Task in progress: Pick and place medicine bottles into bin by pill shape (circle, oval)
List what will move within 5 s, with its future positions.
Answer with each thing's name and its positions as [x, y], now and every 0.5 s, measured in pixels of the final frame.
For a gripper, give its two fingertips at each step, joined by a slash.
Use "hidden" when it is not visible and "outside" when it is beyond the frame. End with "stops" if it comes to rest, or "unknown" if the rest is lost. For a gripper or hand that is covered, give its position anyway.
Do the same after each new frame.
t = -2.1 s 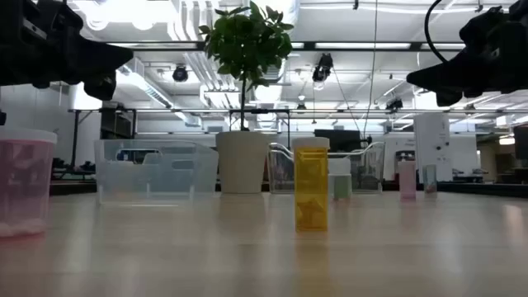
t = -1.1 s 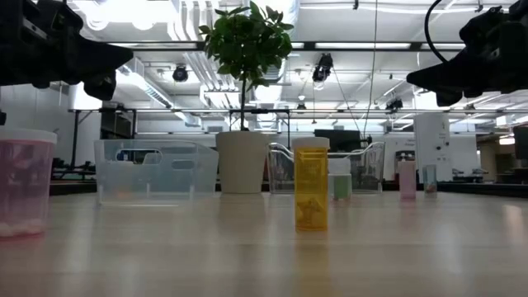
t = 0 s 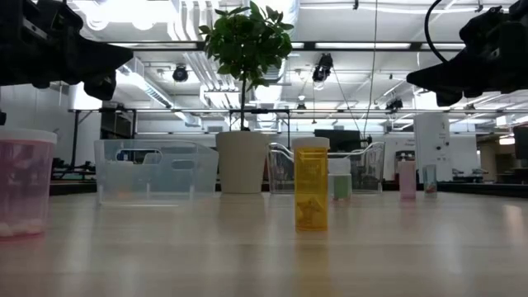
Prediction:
robot's left gripper: [132, 65]/[132, 65] [132, 65]/[132, 65] [132, 65]/[132, 65] [131, 65]/[131, 65] [132, 65]/[132, 65] [125, 13]/[125, 13] outside [159, 19]/[159, 19] [191, 31]/[191, 31] [131, 84]/[131, 84] [119, 119]/[119, 119]
robot's right gripper: [410, 93]/[410, 93] [410, 93]/[410, 93] [410, 93]/[410, 93] [410, 93]/[410, 93] [410, 93]/[410, 93] [408, 95]/[408, 95] [404, 92]/[404, 92] [409, 23]/[409, 23] [411, 11]/[411, 11] stops

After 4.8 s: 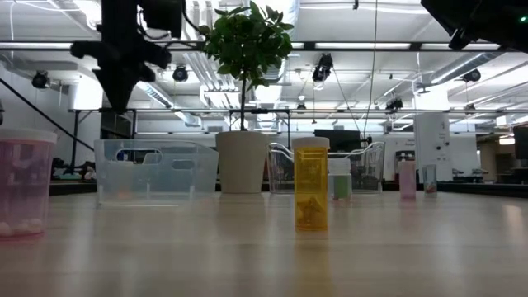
orange pill bottle with white cap: [121, 181] [121, 181] [121, 181] [121, 181] [121, 181] [121, 181] [118, 171] [137, 150] [157, 130] [165, 156] [171, 177]
robot's left gripper: [120, 112]/[120, 112] [109, 132]/[107, 132] [121, 143]/[112, 147] [124, 153]/[116, 156] [124, 160]/[117, 162] [122, 167]/[113, 170] [118, 158]/[112, 161] [135, 107]/[132, 107] [157, 125]/[158, 124] [171, 165]/[168, 170] [172, 166]/[168, 172]
robot's right gripper: [411, 11]/[411, 11] [411, 12]/[411, 12] [411, 12]/[411, 12] [411, 11]/[411, 12] [410, 13]/[410, 13] [409, 15]/[409, 15] [409, 17]/[409, 17] [408, 20]/[408, 20] stops

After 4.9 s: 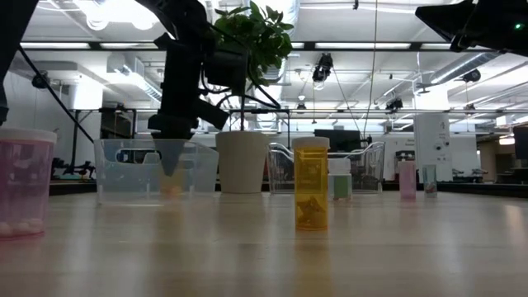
robot's left gripper: [172, 166]/[168, 172] [172, 166]/[168, 172] [170, 166]/[166, 171] [171, 161]/[165, 167] [170, 163]/[163, 168] [180, 142]/[171, 148] [214, 67]/[217, 57] [209, 70]/[213, 55] [211, 63]/[217, 56] [209, 61]/[216, 53] [208, 64]/[214, 57]
robot's right gripper: [407, 23]/[407, 23] [406, 24]/[406, 24] [405, 27]/[405, 27] [405, 28]/[405, 28] [405, 29]/[405, 29] [405, 28]/[405, 28] [396, 13]/[396, 13] [392, 65]/[392, 65] [413, 137]/[413, 137] [403, 151]/[414, 153] [395, 171]/[410, 170]

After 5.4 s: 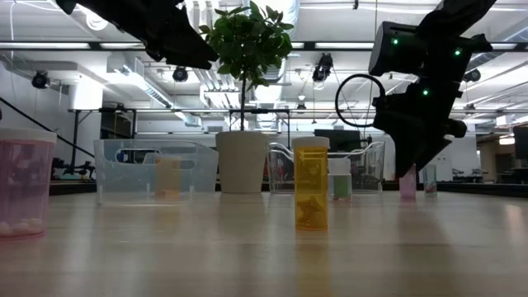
light pink pill bottle: [408, 177] [398, 164] [371, 135] [322, 103] hidden hidden hidden hidden hidden hidden hidden
robot's left gripper: [208, 65]/[214, 57] [208, 66]/[213, 59] [205, 71]/[210, 67] [204, 69]/[208, 66] [191, 58]/[195, 53] [188, 56]/[192, 50] [188, 58]/[193, 53] [193, 66]/[199, 55] [222, 44]/[225, 13] [195, 37]/outside outside
robot's right gripper: [398, 178]/[408, 176] [397, 168]/[403, 168] [364, 127]/[368, 129] [309, 105]/[313, 105] [299, 159]/[303, 158] [297, 171]/[302, 169] [295, 165]/[303, 163] [298, 132]/[304, 131] [309, 77]/[310, 82] [345, 75]/[341, 82] [354, 80]/[348, 87]

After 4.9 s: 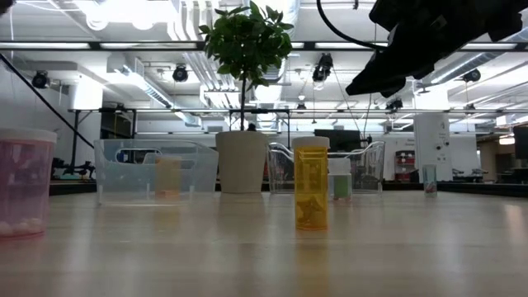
robot's left gripper: outside outside outside outside outside outside outside outside outside outside [67, 57]/[66, 50]
robot's right gripper: [354, 80]/[348, 87] [349, 72]/[344, 79] [340, 70]/[335, 77] [338, 90]/[334, 96] [337, 88]/[334, 93] stops

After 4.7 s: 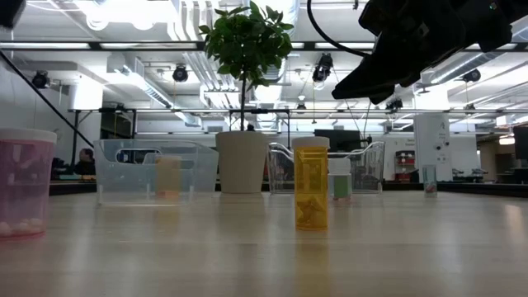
small dark pink pill bottle: hidden [145, 74] [151, 149] [147, 176] [150, 173] [158, 150] [160, 135] [154, 154] [152, 182] stops
robot's left gripper: outside [142, 69]/[143, 66] [154, 140]/[156, 141] [144, 167]/[145, 170] [148, 157]/[150, 159] [156, 139]/[159, 140] [168, 104]/[170, 101] [149, 146]/[151, 149] [149, 152]/[152, 157] [157, 114]/[161, 112] [183, 57]/[187, 43]
robot's right gripper: [336, 88]/[334, 92] [336, 88]/[334, 91] [341, 96]/[338, 99] [341, 96]/[338, 99] [341, 96]/[338, 99] [343, 79]/[341, 83] [360, 76]/[358, 80] [356, 67]/[354, 72] [360, 74]/[358, 77] [376, 85]/[375, 89] [415, 126]/[419, 125]

